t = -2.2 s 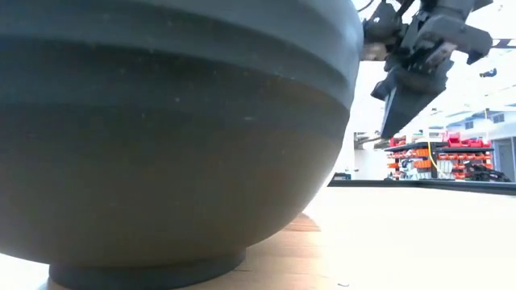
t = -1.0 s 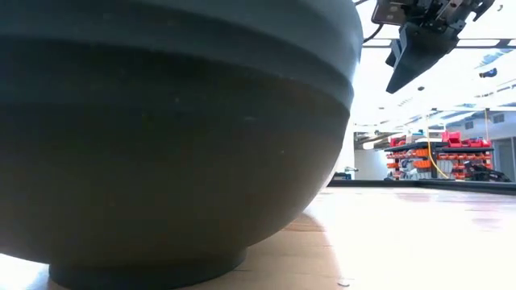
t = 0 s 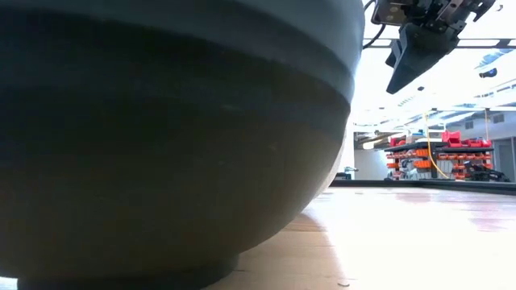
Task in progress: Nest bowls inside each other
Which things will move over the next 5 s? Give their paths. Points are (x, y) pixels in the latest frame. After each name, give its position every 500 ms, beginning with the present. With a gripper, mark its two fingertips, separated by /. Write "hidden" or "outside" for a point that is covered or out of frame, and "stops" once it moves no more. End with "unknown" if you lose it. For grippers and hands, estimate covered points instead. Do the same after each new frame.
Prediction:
black ribbed bowl: (145, 122) (145, 122) (143, 121) (137, 118) (135, 118) stops
white ribbed bowl: (272, 161) (273, 161) (277, 161) (282, 161) (284, 161) stops

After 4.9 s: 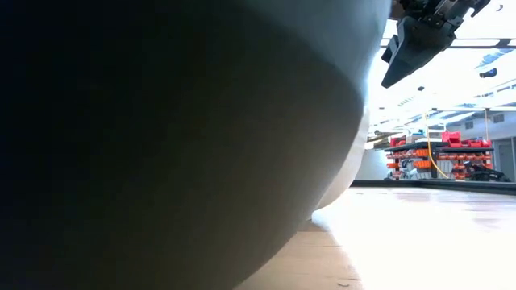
right gripper: (381, 85)/(386, 88) (381, 85)/(386, 88) (381, 85)/(386, 89) (381, 85)/(386, 89) (381, 85)/(386, 88) (374, 81)/(385, 80) (367, 78)/(383, 73) (343, 56)/(372, 56) (343, 59)/(369, 59) (351, 69)/(371, 71) (350, 62)/(368, 64)

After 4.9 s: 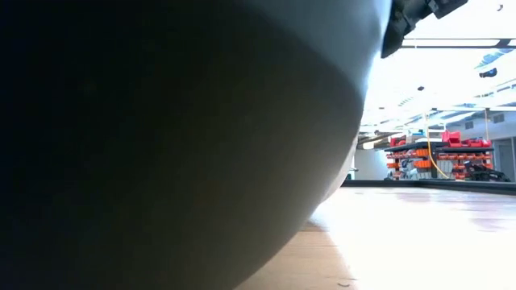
right gripper: (351, 70)/(369, 72) (347, 28)/(363, 31) outside outside outside outside outside outside outside outside outside

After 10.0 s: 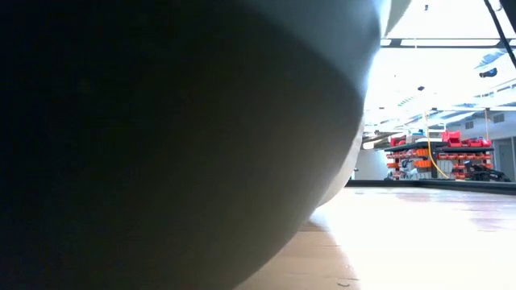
white ribbed bowl: (283, 160) (295, 157) (295, 157) (298, 155) (307, 145) hidden hidden hidden hidden hidden hidden
dark gray bowl: hidden (296, 127) (296, 127) (300, 126) (307, 113) hidden hidden hidden hidden hidden hidden
off-white bowl: (327, 8) (302, 52) (308, 52) (303, 82) (304, 81) hidden hidden hidden hidden hidden hidden

